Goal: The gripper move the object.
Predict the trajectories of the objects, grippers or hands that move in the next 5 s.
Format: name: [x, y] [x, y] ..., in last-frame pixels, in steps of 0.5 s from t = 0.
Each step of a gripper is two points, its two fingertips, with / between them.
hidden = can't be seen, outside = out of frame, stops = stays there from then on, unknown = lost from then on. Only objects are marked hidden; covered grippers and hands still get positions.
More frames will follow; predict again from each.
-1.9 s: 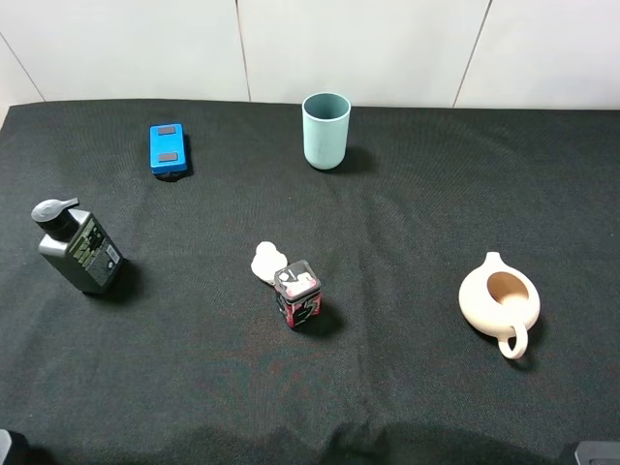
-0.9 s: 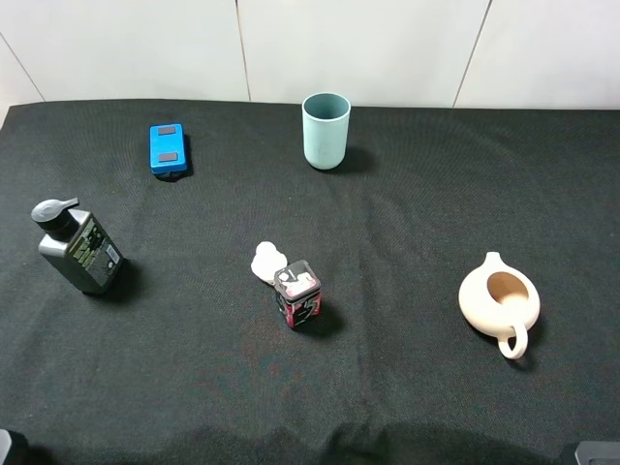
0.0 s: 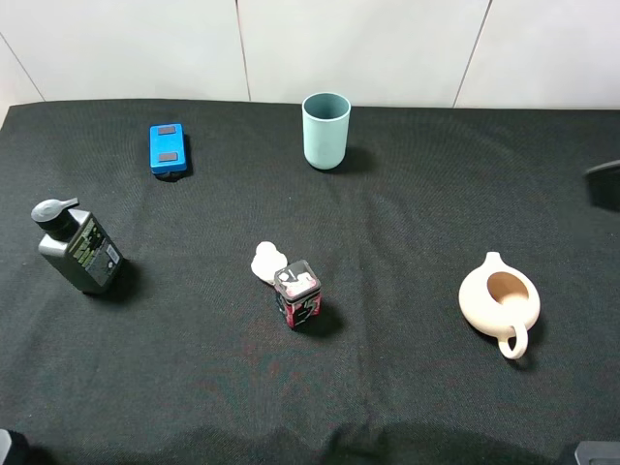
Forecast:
black robot gripper: [585, 174]/[618, 82] [468, 232]/[525, 146] [395, 268]/[438, 189] [322, 305]/[350, 232] [289, 321]/[310, 253] [285, 325]/[303, 261] [290, 332]/[305, 269] [293, 326]/[304, 279] [294, 318]/[303, 285] [294, 313]/[302, 287] [278, 291]/[285, 265]

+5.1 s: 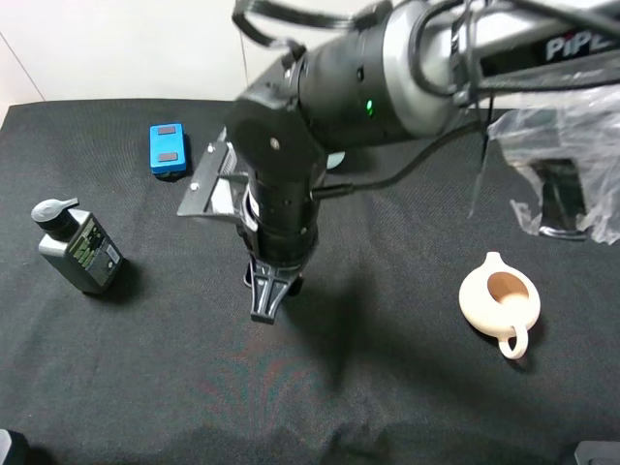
black and pink gum container: hidden hidden [322, 219] [381, 173] [420, 150] [419, 137] [397, 126] [387, 122] [382, 133] [381, 140] [378, 143]
black robot gripper: [275, 287]/[282, 261] [276, 269]/[286, 243] [310, 234]/[327, 210] [361, 191]/[394, 171] [396, 167]/[434, 151] [396, 153]/[434, 140] [378, 140]/[412, 130] [370, 136]/[401, 127] [366, 149]/[396, 139] [364, 156]/[394, 147] [362, 160]/[398, 147]

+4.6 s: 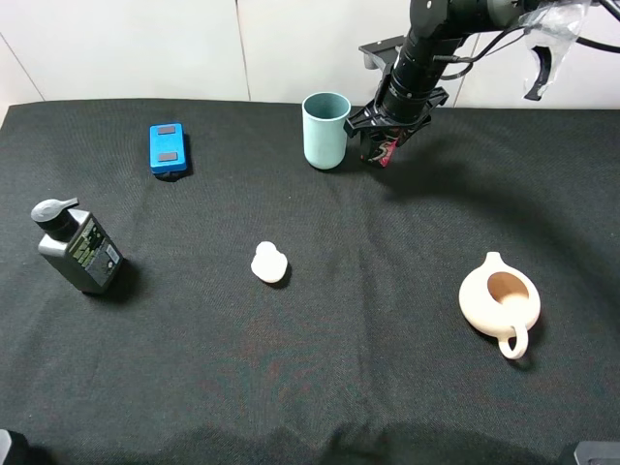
black robot gripper: [364, 157]/[394, 147] [362, 160]/[399, 147] [359, 163]/[403, 147] [360, 159]/[408, 142] [375, 132]/[430, 114] [390, 104]/[453, 84] [421, 90]/[493, 68] [478, 100]/[555, 72] [544, 120]/[618, 87] outside outside

